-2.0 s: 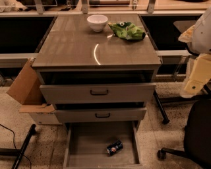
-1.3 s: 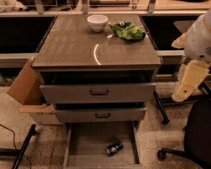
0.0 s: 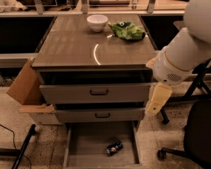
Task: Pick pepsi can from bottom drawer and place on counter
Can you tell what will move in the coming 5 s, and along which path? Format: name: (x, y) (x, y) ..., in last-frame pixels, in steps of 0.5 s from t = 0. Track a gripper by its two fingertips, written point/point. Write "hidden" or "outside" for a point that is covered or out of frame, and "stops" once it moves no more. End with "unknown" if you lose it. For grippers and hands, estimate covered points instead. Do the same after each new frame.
robot gripper with yellow fingers: (146, 65)/(149, 114) (135, 88)/(140, 132) (128, 103)/(133, 144) (125, 114)/(129, 152) (124, 117)/(130, 154) (121, 122)/(129, 158) (116, 129)/(126, 162) (114, 130)/(125, 162) (106, 134)/(119, 163) (104, 135)/(115, 164) (104, 135)/(114, 164)

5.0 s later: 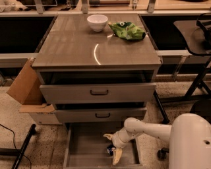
blue pepsi can: (115, 148) (115, 148) (115, 148) (115, 148) (115, 148) (115, 148) (114, 149) (114, 149) (118, 150) (123, 151) (128, 152)
robot gripper with yellow fingers: (104, 135)/(114, 164) (107, 134)/(117, 162) (110, 133)/(120, 161) (111, 133)/(121, 160) (112, 134)/(121, 159) (112, 136)/(120, 158) (112, 142)/(116, 154) (113, 142)/(117, 155) (116, 143)/(121, 156) (121, 143)/(127, 157) (126, 144)/(133, 158)

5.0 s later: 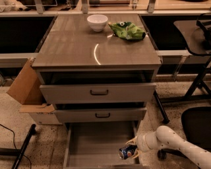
blue pepsi can: (128, 152) (127, 152) (126, 151) (126, 146) (126, 142) (134, 130) (144, 111) (141, 101) (137, 83) (132, 68) (127, 57)
robot gripper with yellow fingers: (126, 144)/(133, 158) (125, 143)/(133, 158) (123, 142)/(134, 156) (122, 137)/(134, 150) (122, 133)/(135, 146) (130, 120)/(142, 134) (140, 101)/(153, 115) (138, 91)/(149, 106) (133, 74)/(143, 88) (129, 58)/(137, 74) (124, 48)/(132, 64)

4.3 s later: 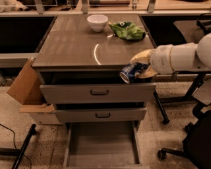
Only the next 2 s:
blue pepsi can: (134, 72) (129, 61) (124, 50) (119, 41) (115, 36)
robot gripper with yellow fingers: (130, 62)/(139, 77) (126, 51)/(133, 67) (121, 40)/(128, 58) (117, 32)/(123, 50) (112, 27)/(118, 46)

